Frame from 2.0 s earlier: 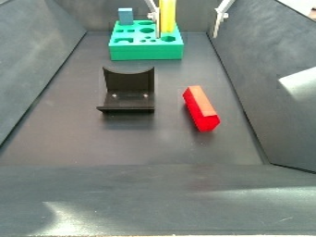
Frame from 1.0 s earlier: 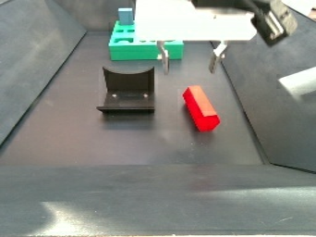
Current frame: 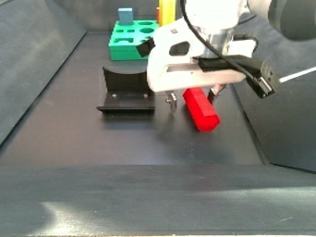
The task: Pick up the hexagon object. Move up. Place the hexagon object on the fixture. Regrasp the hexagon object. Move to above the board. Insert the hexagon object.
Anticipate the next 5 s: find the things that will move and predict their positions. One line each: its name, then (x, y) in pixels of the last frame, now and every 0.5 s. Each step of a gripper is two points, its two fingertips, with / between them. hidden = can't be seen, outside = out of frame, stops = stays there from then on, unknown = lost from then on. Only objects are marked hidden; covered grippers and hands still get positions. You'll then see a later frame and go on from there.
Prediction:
red hexagonal prism: (201, 108) (198, 108) (199, 107) (200, 102) (205, 83) (210, 60) (212, 27) (180, 14) (161, 8) (143, 10) (129, 27)
gripper: (174, 109)/(206, 105) (183, 107)/(197, 105) (184, 106)/(198, 104) (184, 102)/(198, 100) (187, 84)/(202, 82) (190, 61)/(207, 59) (189, 30)/(209, 30) (167, 16)/(187, 18) (150, 9)/(170, 12) (137, 12)/(156, 15) (118, 23)/(137, 25)

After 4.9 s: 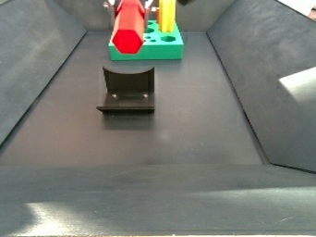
red hexagonal prism: (129, 25) (129, 34) (129, 43) (129, 74) (127, 80) (127, 83) stops
gripper: (121, 22)/(140, 25) (116, 21)/(136, 22) (118, 32)/(137, 32) (119, 66)/(136, 65) (119, 76)/(134, 75) (109, 75)/(144, 75) (103, 51)/(141, 51) (100, 17)/(142, 16) (103, 7)/(144, 5) (103, 10)/(144, 6) (103, 10)/(145, 7)

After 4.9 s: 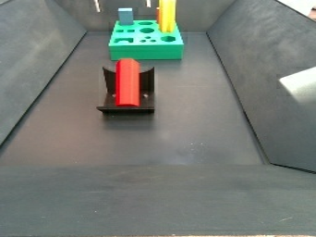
red hexagonal prism: (127, 83) (127, 83) (127, 83) (127, 83) (127, 83) (127, 83) (127, 83) (125, 74) (119, 54) (113, 33) (106, 9)
gripper: (103, 11)/(145, 7) (103, 9)/(147, 7) (103, 7)/(148, 5) (103, 7)/(147, 4) (110, 41)/(150, 37) (112, 66)/(149, 63) (112, 81)/(148, 78) (119, 81)/(141, 79) (115, 60)/(132, 60) (106, 32)/(126, 31) outside

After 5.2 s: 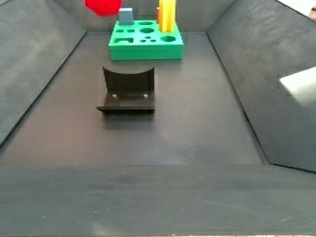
red hexagonal prism: (104, 0) hidden hidden hidden hidden hidden hidden (171, 1) (171, 6) (171, 14) (171, 22)
gripper: outside outside outside outside outside outside outside outside outside (164, 9)/(176, 10) (165, 15)/(176, 17)

